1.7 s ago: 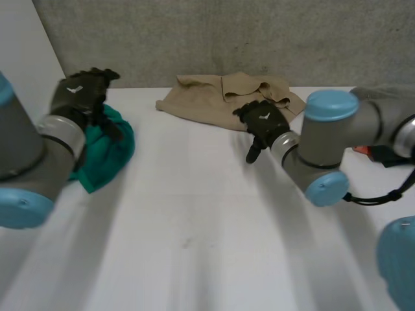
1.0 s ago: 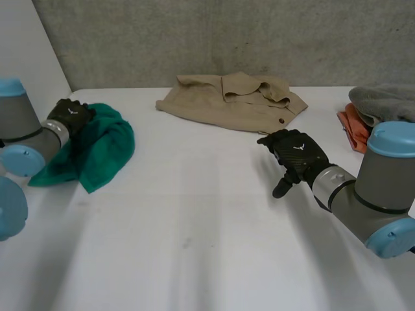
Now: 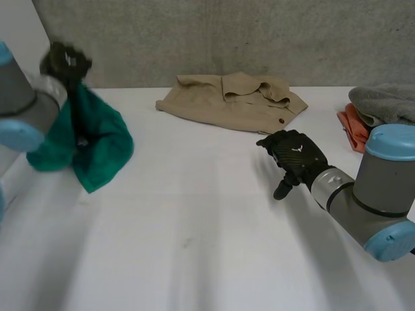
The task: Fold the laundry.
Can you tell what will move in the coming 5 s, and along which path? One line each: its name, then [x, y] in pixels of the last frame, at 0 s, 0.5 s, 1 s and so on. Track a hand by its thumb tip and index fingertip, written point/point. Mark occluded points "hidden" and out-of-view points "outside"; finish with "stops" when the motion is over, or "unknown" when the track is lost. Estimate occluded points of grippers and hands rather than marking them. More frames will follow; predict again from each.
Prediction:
green towel: [84, 138] [133, 166] [181, 194] [201, 186] [227, 176] [233, 172] [228, 163] [225, 166] [227, 175] stops
left robot hand: [75, 88]/[84, 77] [108, 133]/[124, 106] [141, 179]/[163, 135] [140, 179]/[164, 131] [176, 199]/[198, 153] [167, 183]/[180, 134] [168, 176]/[180, 137] [168, 184]/[178, 152] [139, 183]/[147, 151] [119, 185]/[131, 143] [121, 202]/[136, 161]
right robot hand: [277, 197]/[257, 143] [280, 189]/[262, 135] [283, 181]/[267, 128] [259, 164]/[247, 124] [244, 141]/[235, 121] [258, 134]/[247, 112] [246, 115]/[233, 90] [254, 134]/[235, 104] [283, 175]/[257, 142] [309, 162]/[298, 112] [299, 181]/[292, 153]

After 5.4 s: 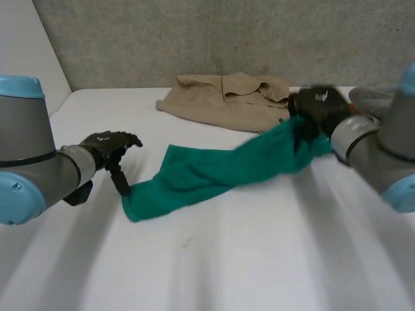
green towel: [228, 168] [262, 144] [249, 154] [224, 172] [214, 179] [215, 180] [218, 184] [220, 184] [223, 173] [226, 162] [226, 139]
left robot hand: [126, 193]/[141, 145] [138, 165]/[143, 149] [129, 172]/[137, 152] [115, 187]/[128, 156] [115, 187]/[126, 161] [109, 218]/[123, 195] [98, 224]/[114, 204] [110, 210]/[126, 180] [103, 173]/[116, 150] [96, 136]/[107, 120] [89, 102]/[96, 91]
right robot hand: [298, 135]/[292, 119] [328, 74]/[318, 58] [328, 110]/[315, 92] [320, 170]/[305, 151] [321, 187]/[307, 168] [327, 183]/[313, 165] [337, 186]/[320, 167] [334, 187]/[317, 168] [340, 167]/[325, 150] [346, 147]/[333, 131] [352, 124]/[341, 109]

